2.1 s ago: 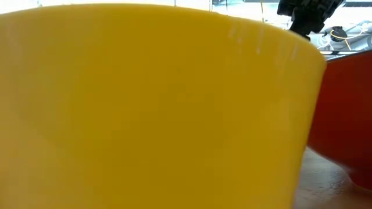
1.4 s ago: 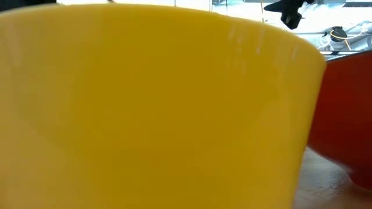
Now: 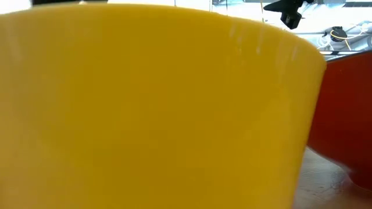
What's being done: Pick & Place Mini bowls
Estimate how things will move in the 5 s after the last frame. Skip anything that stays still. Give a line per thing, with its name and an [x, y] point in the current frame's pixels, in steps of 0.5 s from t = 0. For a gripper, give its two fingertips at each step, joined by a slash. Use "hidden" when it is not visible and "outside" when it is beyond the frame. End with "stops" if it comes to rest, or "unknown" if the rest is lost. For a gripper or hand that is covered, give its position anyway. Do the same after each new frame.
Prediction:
right black gripper: [263, 8]/[272, 0] [264, 9]/[272, 0] [267, 14]/[273, 0] [268, 15]/[273, 0] [268, 16]/[273, 0] [269, 16]/[273, 0] [270, 19]/[275, 2] [271, 21]/[276, 4] stops
left black gripper: [116, 52]/[134, 49] [137, 64]/[154, 64] [154, 71]/[171, 71] [162, 75]/[177, 75] [167, 75]/[177, 75] [169, 73]/[178, 73] [171, 73]/[180, 73] [169, 73]/[180, 73] [145, 73]/[159, 73] outside outside

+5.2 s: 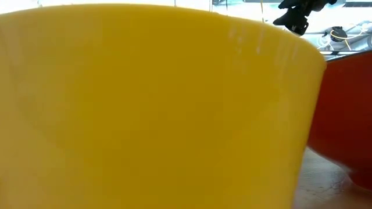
right black gripper: [273, 23]/[278, 6] [273, 23]/[278, 6] [273, 23]/[277, 6] [273, 23]/[277, 6] [273, 23]/[278, 6] [273, 24]/[278, 8] [273, 30]/[279, 14] [273, 35]/[277, 22] [272, 31]/[276, 18] [274, 23]/[282, 10] [274, 20]/[283, 9]
left black gripper: outside outside outside outside [64, 65]/[76, 65] [81, 70]/[93, 70] outside outside [64, 75]/[76, 75] [84, 55]/[96, 55] [105, 25]/[114, 22]

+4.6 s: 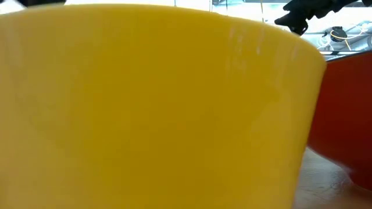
right black gripper: [274, 22]/[282, 9] [274, 19]/[284, 9] [274, 19]/[284, 9] [274, 20]/[284, 10] [274, 20]/[284, 10] [274, 20]/[284, 10] [274, 20]/[284, 10] [274, 20]/[284, 10] [286, 38]/[303, 43] [306, 66]/[330, 77] [327, 95]/[357, 103]
left black gripper: [87, 52]/[99, 52] [108, 20]/[116, 17] [145, 15]/[154, 12] [149, 44]/[158, 44] [151, 59]/[160, 59] [147, 60]/[162, 60] [142, 55]/[156, 55] [137, 49]/[151, 49] [128, 44]/[144, 44] [122, 41]/[139, 41] [122, 41]/[139, 41]

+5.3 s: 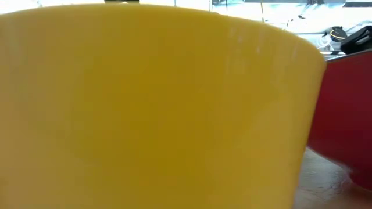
red mini bowl: hidden hidden hidden [331, 51] [290, 29] [263, 24] hidden hidden hidden hidden hidden
right black gripper: [328, 102]/[360, 110] [343, 107]/[360, 113] [342, 76]/[356, 83] [341, 45]/[351, 53] [290, 13]/[294, 21] [247, 23]/[250, 28] [230, 49]/[235, 52] [224, 73]/[230, 75] [220, 70]/[234, 73] [220, 46]/[235, 51] outside

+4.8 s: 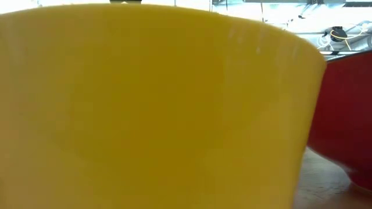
right black gripper: outside [269, 39]/[295, 51] [265, 73]/[303, 82] [271, 100]/[310, 106] [273, 103]/[295, 109] [274, 95]/[284, 100] [269, 69]/[277, 74] [252, 31]/[258, 34] [237, 4]/[242, 7] [233, 26]/[238, 28] [228, 47]/[234, 50]
left black gripper: [122, 41]/[139, 41] [122, 41]/[139, 41] [108, 10]/[132, 10] [104, 2]/[129, 1] [105, 2]/[130, 2] [106, 2]/[131, 2] stops

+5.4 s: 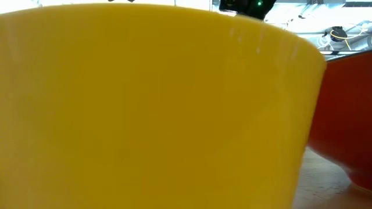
yellow plastic cup: [145, 119] [145, 119] [145, 119] [145, 119] [145, 119] [145, 119] [145, 119] [145, 119] [134, 118] stops
red mini bowl: [370, 119] [370, 119] [370, 119] [370, 119] [370, 119] [370, 119] [370, 119] [363, 119] [308, 119] [280, 94] [257, 12]
right black gripper: [224, 64]/[231, 67] [225, 48]/[235, 51] [226, 32]/[239, 35] outside outside outside [355, 84]/[371, 87] [362, 105]/[371, 111] [343, 110]/[371, 116] [307, 87]/[317, 95] [262, 0]/[267, 7]

